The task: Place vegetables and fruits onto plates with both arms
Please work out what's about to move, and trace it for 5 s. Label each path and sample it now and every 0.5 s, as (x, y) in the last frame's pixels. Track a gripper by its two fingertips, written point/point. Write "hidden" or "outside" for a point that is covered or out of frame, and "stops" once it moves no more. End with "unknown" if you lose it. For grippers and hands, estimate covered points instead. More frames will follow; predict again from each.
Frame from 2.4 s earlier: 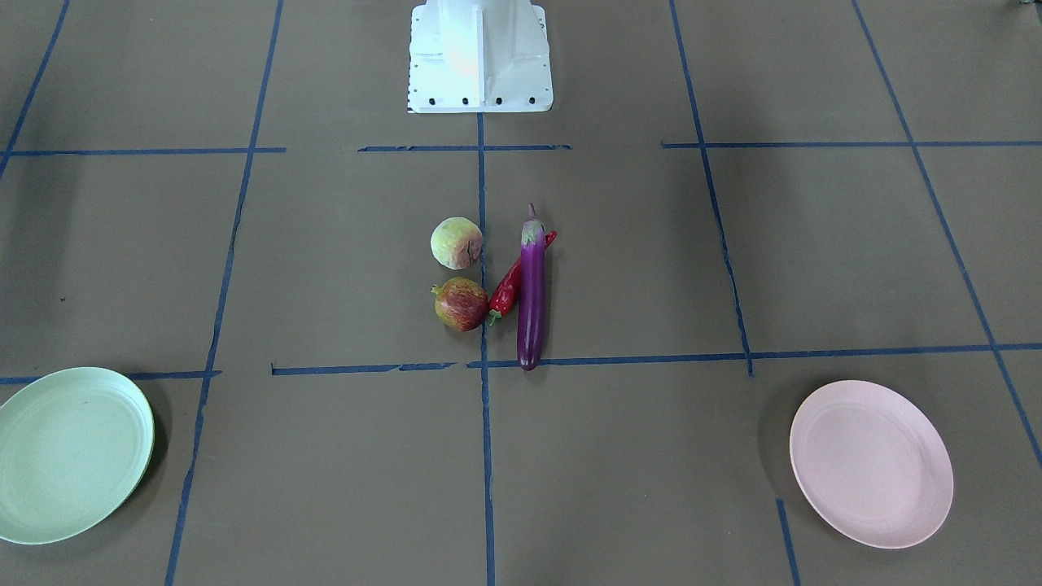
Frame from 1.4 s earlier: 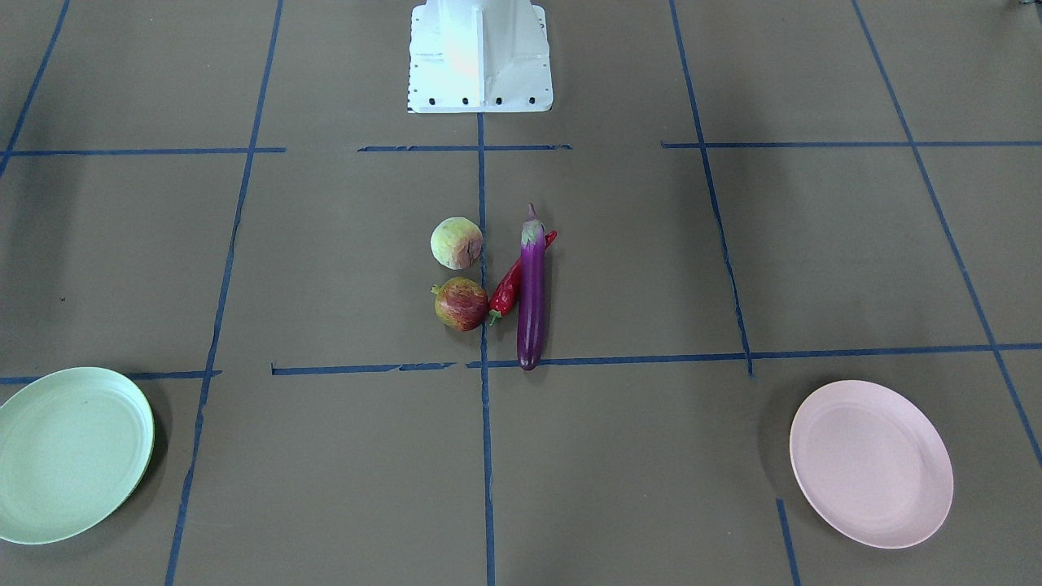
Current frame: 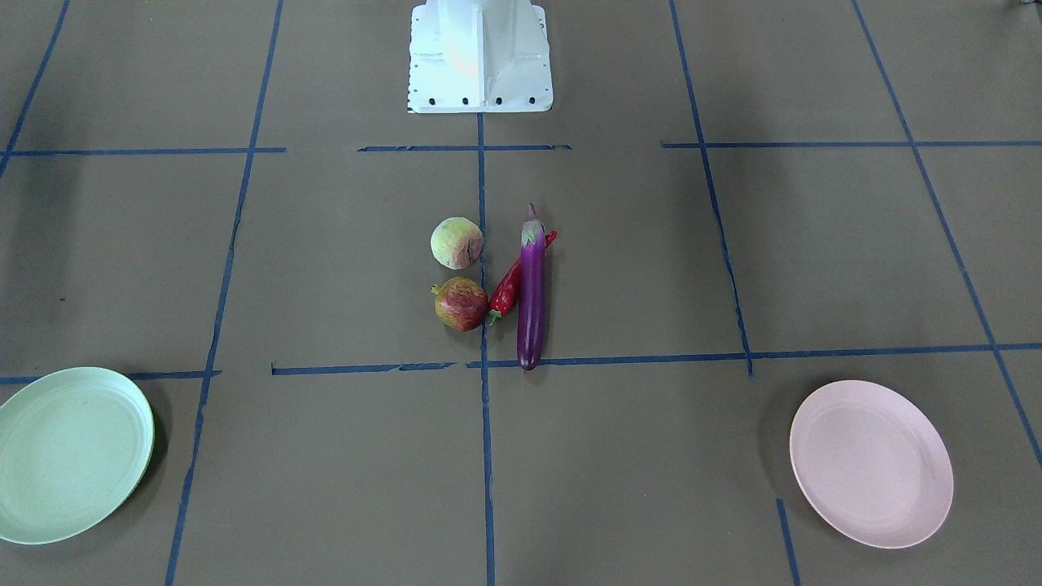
pale green-pink peach: (456, 243) (456, 243) (456, 243) (456, 243) (456, 243) (450, 243) (437, 243) (423, 243) (330, 278) (166, 344) (37, 399)
robot's left gripper: outside outside outside outside outside outside outside outside outside/(996, 184) (945, 237)/(887, 218) (769, 266)/(711, 248)
robot's right gripper: outside outside (138, 277)/(80, 280) (332, 263)/(279, 258) (431, 243)/(384, 226) (462, 250)/(419, 227) (479, 252)/(438, 228) (468, 255)/(435, 235) (365, 229)/(329, 213) (190, 307)/(140, 293) (53, 418)/outside

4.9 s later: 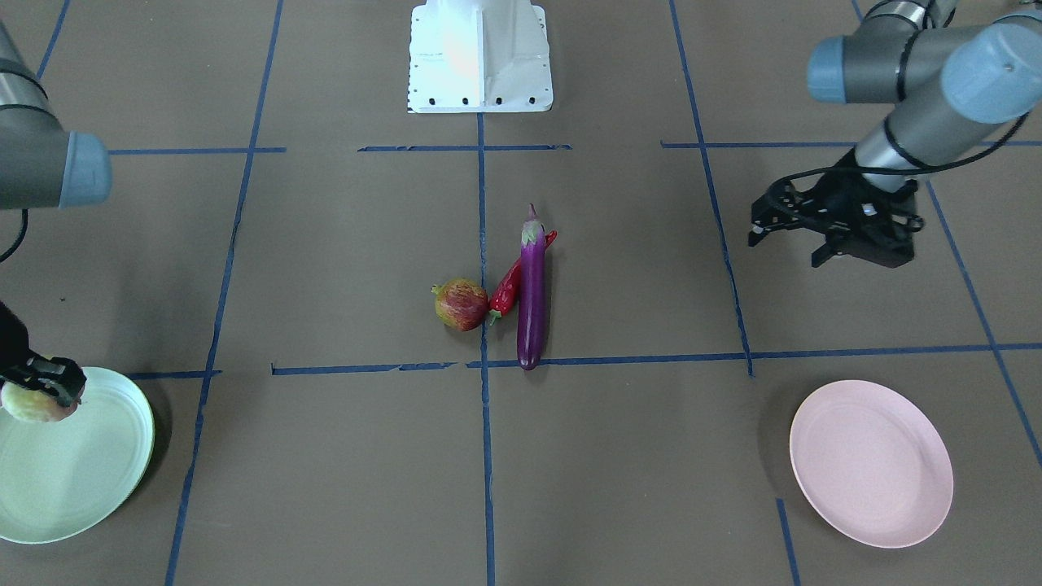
pale green-pink peach: (39, 396) (29, 413) (20, 429) (12, 444) stops
purple eggplant: (531, 291) (531, 291) (531, 291) (537, 294) (587, 319) (636, 344) (771, 402) (875, 446) (901, 456) (910, 459) (910, 459)
robot's left gripper: (814, 262)/(756, 243) (642, 280)/(585, 268) (566, 264)/(510, 254) (553, 268)/(507, 262) (541, 271)/(522, 269) (607, 295)/(589, 296) (784, 361)/(766, 364) (871, 412)/(854, 416) (902, 422)/(872, 431) (912, 427)/(859, 445) (909, 430)/(856, 448)
robot's right gripper: (73, 395)/(17, 383) (29, 444)/outside (36, 448)/outside (39, 450)/outside (49, 444)/outside (100, 412)/(32, 405) (292, 331)/(238, 317) (396, 294)/(345, 280) (455, 282)/(405, 266) (484, 282)/(433, 258) (486, 278)/(437, 253)

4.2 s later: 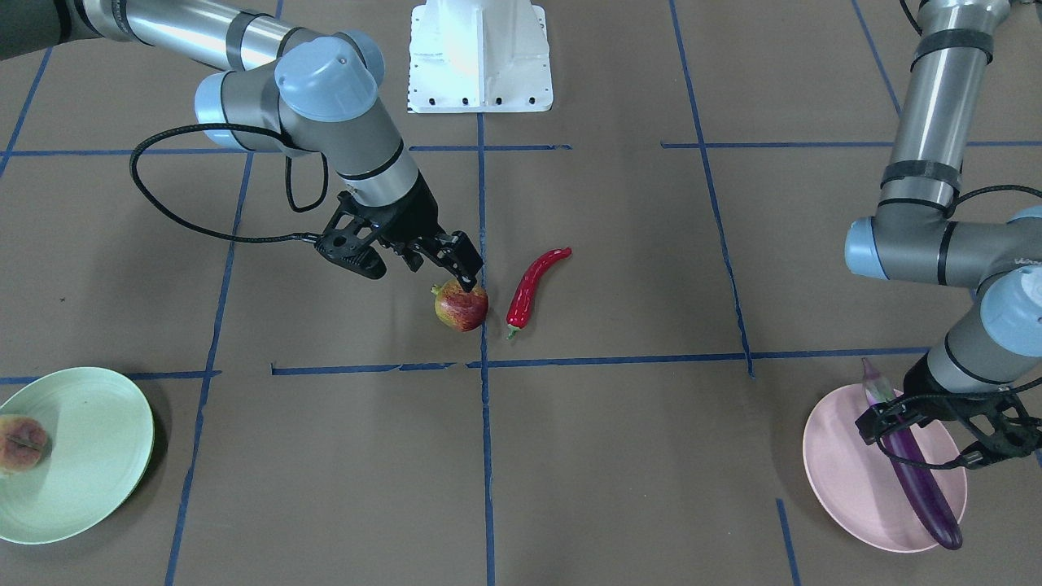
red pomegranate: (461, 304) (461, 304) (461, 304) (461, 304) (435, 315) (339, 356) (242, 397) (130, 436) (65, 458) stops
red chili pepper: (531, 288) (531, 288) (531, 288) (531, 288) (531, 288) (531, 288) (531, 288) (531, 288) (531, 288) (531, 288) (562, 315)
robot's left gripper: (912, 421)/(866, 436) (910, 428)/(858, 446) (905, 431)/(853, 450) (835, 408)/(784, 424) (744, 360)/(697, 375) (651, 294)/(603, 300) (571, 270)/(518, 253) (562, 287)/(511, 262) (555, 289)/(507, 266) (549, 297)/(507, 277) (544, 304)/(521, 293)
robot's right gripper: (470, 284)/(420, 266) (486, 277)/(436, 253) (484, 283)/(436, 258) (487, 304)/(439, 278) (486, 320)/(441, 295) (476, 324)/(434, 301) (339, 386)/(287, 363) (167, 448)/(105, 428) (87, 472)/(21, 454) (82, 473)/(9, 455) (79, 473)/(5, 456)

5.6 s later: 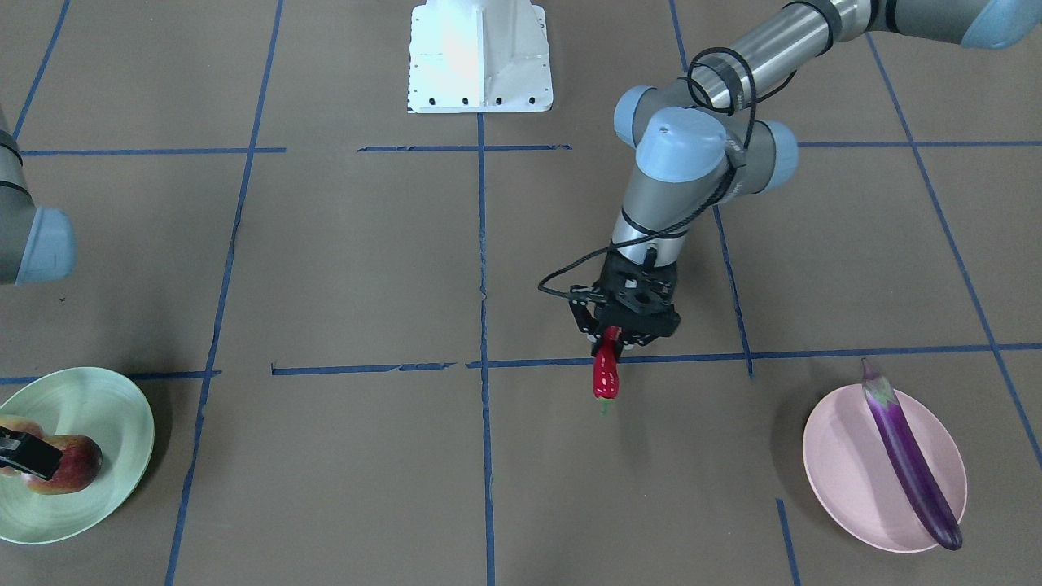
red chili pepper: (609, 355) (693, 390) (776, 425) (850, 456) stops
robot's left gripper: (607, 356)/(590, 351) (801, 409)/(784, 413) (860, 447)/(845, 456) (897, 466)/(865, 481) (892, 439)/(834, 459) (888, 328)/(829, 330) (1001, 244)/(935, 234) outside/(1037, 189) outside outside/(1038, 160) outside/(1036, 158)
robot's right gripper: (52, 472)/outside (38, 427)/outside (38, 396)/outside (44, 387)/outside (44, 348)/outside outside outside outside outside stops

